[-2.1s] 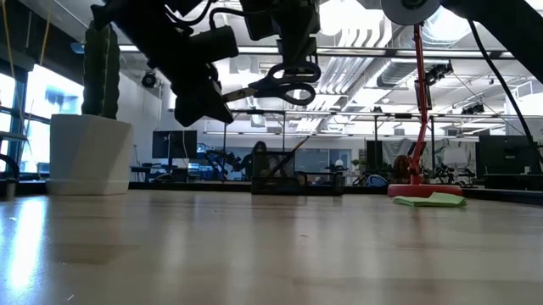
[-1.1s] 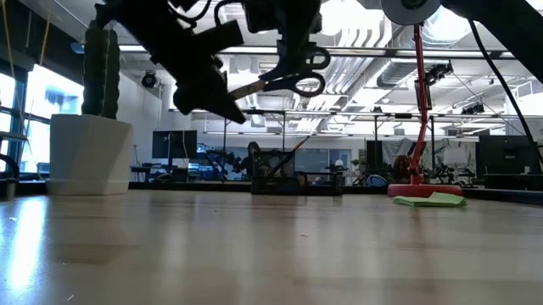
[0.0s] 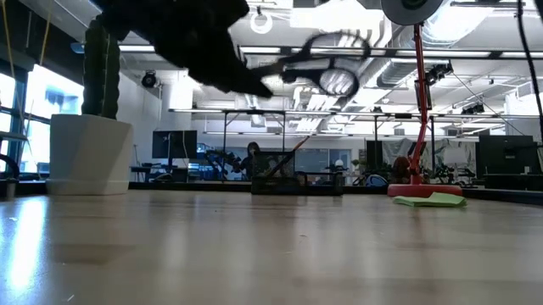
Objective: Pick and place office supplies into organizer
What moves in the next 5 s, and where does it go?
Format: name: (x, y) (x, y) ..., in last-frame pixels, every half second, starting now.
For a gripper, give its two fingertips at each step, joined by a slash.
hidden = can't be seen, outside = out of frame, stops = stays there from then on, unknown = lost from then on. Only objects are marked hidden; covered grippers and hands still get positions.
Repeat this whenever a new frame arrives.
blue-handled scissors: (304, 68) hidden hidden hidden hidden hidden hidden hidden (257, 24) (273, 69) (278, 105)
robot's left gripper: (269, 100)/(269, 100) outside outside outside outside outside outside (257, 15)/outside (238, 81)/(254, 71) (231, 76)/(244, 69) (234, 72)/(244, 66)
robot's right gripper: outside/(321, 10) outside outside outside outside outside outside outside outside (278, 49)/(279, 49) (281, 92)/(282, 92)

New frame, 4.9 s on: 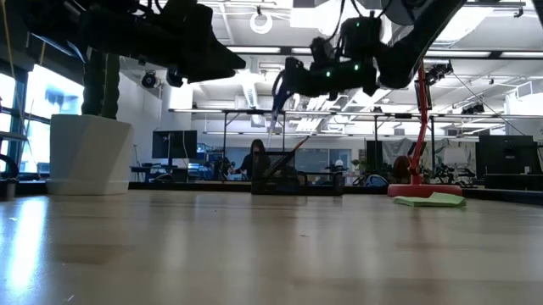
blue-handled scissors: (278, 101) (277, 119) (280, 105) (279, 122) (278, 143) (281, 145) (285, 152) stops
robot's left gripper: (234, 72)/(244, 66) (234, 70)/(244, 64) (235, 71)/(244, 65) (237, 64)/(246, 55) (238, 63)/(247, 55) (238, 64)/(247, 56) (238, 66)/(246, 58) (239, 65)/(247, 56) (240, 67)/(247, 58) (238, 78)/(246, 70) (238, 77)/(246, 70)
robot's right gripper: (281, 85)/(282, 85) (280, 105)/(281, 105) (283, 96)/(283, 97) (279, 108)/(280, 108) (277, 117)/(280, 118) (276, 92)/(280, 94) (295, 79)/(300, 81) (374, 135)/(376, 136) (427, 150)/(429, 149) (454, 183)/(462, 183) (453, 193)/(464, 195)

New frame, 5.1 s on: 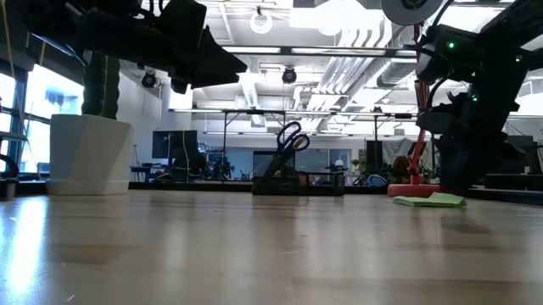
green sticky note pad: (429, 200) (426, 201) (395, 181) (364, 170) (336, 167) (319, 169) (318, 178) (325, 187) stops
robot's right gripper: (445, 192)/(456, 194) (446, 201)/(454, 202) (428, 193)/(429, 193) (364, 130)/(364, 130) (341, 158)/(341, 158) (331, 167)/(331, 167) (322, 174)/(324, 175) (329, 174)/(337, 177) (319, 150)/(325, 153) (296, 181)/(305, 185) (280, 184)/(288, 187)

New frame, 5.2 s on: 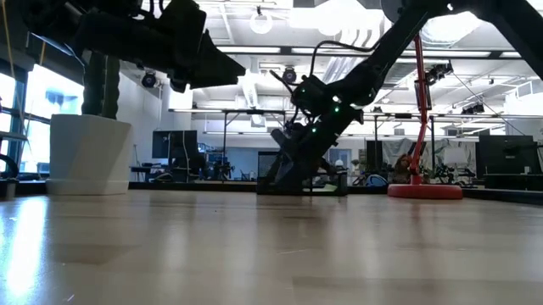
robot's left gripper: (237, 79)/(244, 73) (240, 61)/(244, 50) (191, 12)/outside (141, 14)/(139, 10) (124, 14)/(124, 14) (115, 18)/(114, 18) (110, 4)/(110, 4) (127, 56)/(127, 56) stops
robot's right gripper: (276, 184)/(284, 187) (290, 140)/(295, 142) (358, 111)/(359, 117) (393, 87)/(391, 95) (405, 77)/(401, 84) (425, 69)/(419, 77) (427, 69)/(421, 76) (426, 71)/(420, 77) (425, 74)/(425, 74) stops

